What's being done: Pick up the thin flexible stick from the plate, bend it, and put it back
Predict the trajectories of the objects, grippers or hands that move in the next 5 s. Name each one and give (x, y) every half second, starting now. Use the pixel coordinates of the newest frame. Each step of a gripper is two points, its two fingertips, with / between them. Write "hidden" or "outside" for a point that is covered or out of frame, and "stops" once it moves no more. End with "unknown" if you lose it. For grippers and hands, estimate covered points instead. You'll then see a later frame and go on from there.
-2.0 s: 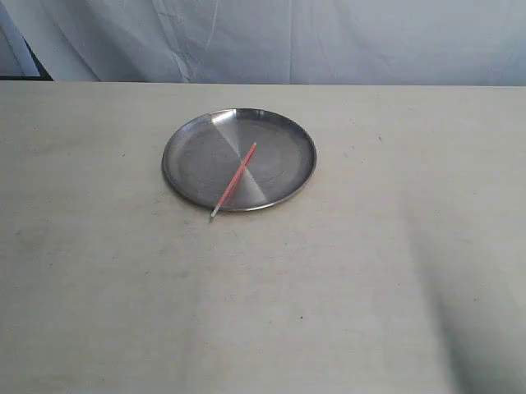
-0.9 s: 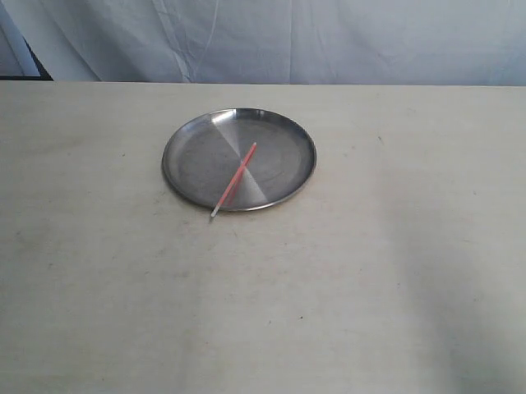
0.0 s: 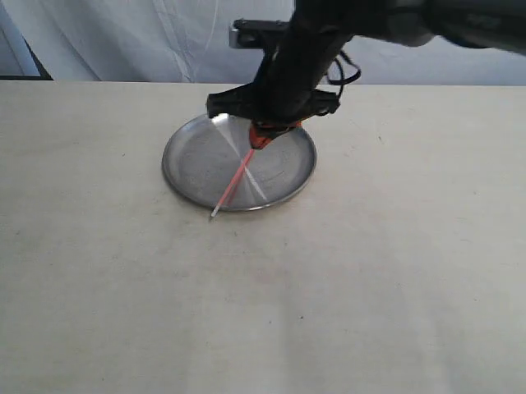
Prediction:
thin orange glow stick: (234, 179) (234, 179) (234, 179) (233, 180) (239, 156) (295, 165) (351, 174) (380, 195) (350, 199) (322, 203) (306, 200)
robot's left gripper: outside outside outside outside outside outside outside outside (189, 176)/(191, 167) (251, 145)/(267, 126) (272, 127)/(306, 110)
robot's right gripper: (259, 138)/(260, 138) (211, 183)/(243, 179) (209, 191)/(240, 190) (221, 200)/(236, 199) (231, 182)/(234, 182) (297, 120)/(300, 118) (379, 233)/(383, 231) (379, 246)/(383, 245) (350, 282)/(354, 281) (313, 256)/(317, 254) (295, 259)/(298, 257)

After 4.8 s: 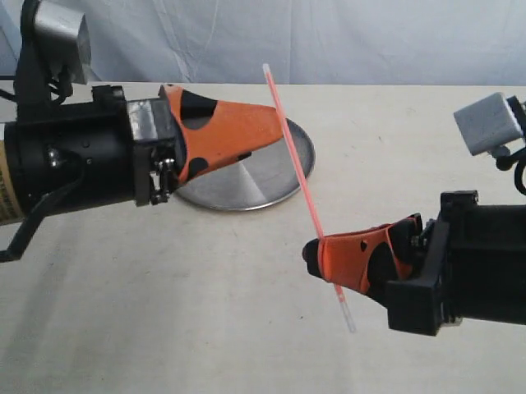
thin orange glow stick: (309, 198) (301, 203) (306, 189) (309, 195) (312, 199) (312, 197) (312, 197) (307, 203) (307, 189) (311, 157) (309, 145)
robot's left gripper: (254, 137)/(286, 122) (324, 108)/(329, 105) (332, 103)/(333, 103) (345, 104)/(346, 103) (341, 86)/(342, 86) (317, 127)/(318, 128) (330, 118)/(331, 118) (334, 98)/(335, 98) (337, 129)/(338, 130) (334, 78)/(335, 78) (344, 113)/(345, 113)
robot's right gripper: (302, 255)/(306, 254) (293, 264)/(296, 262) (303, 249)/(312, 243) (288, 271)/(305, 262) (319, 248)/(320, 247) (269, 268)/(271, 267) (308, 264)/(309, 263) (264, 274)/(265, 273) (313, 265)/(314, 264) (262, 263)/(264, 262) (306, 167)/(308, 166)

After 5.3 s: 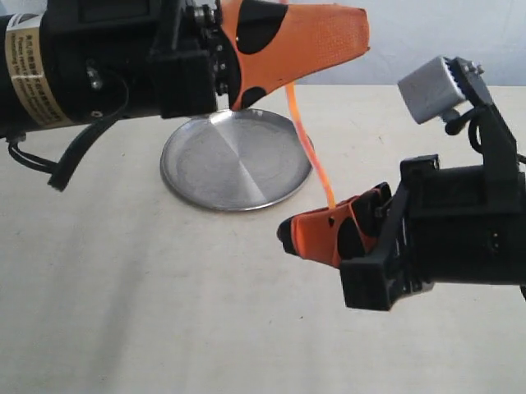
thin orange glow stick: (303, 137) (307, 167) (306, 142) (305, 137) (306, 141) (308, 151) (290, 168) (270, 148) (250, 148) (251, 178) (251, 179)
robot's left gripper: (371, 29)/(372, 29) (322, 105)/(323, 106) (360, 47)/(361, 48) (340, 146)/(341, 147) (319, 143)/(320, 144) (335, 53)/(337, 54) outside/(339, 31) outside outside stops
robot's right gripper: (280, 238)/(281, 237) (278, 213)/(279, 211) (301, 234)/(302, 233) (320, 198)/(321, 197) (286, 220)/(287, 219) (304, 230)/(305, 229) (302, 232)/(303, 231) (275, 202)/(276, 201) (266, 174)/(267, 173) (256, 183)/(278, 170) (308, 107)/(308, 107)

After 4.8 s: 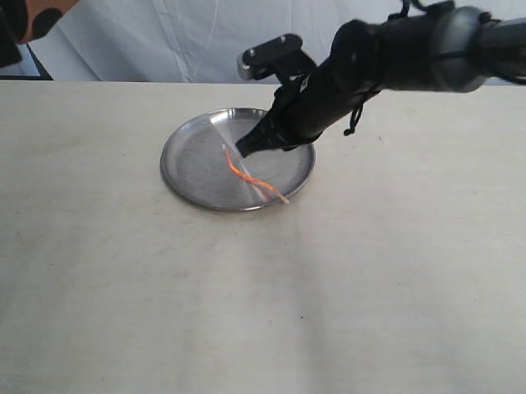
robot's right gripper: (270, 146)/(271, 145) (394, 64)/(394, 64) (491, 183)/(491, 183) outside outside stops

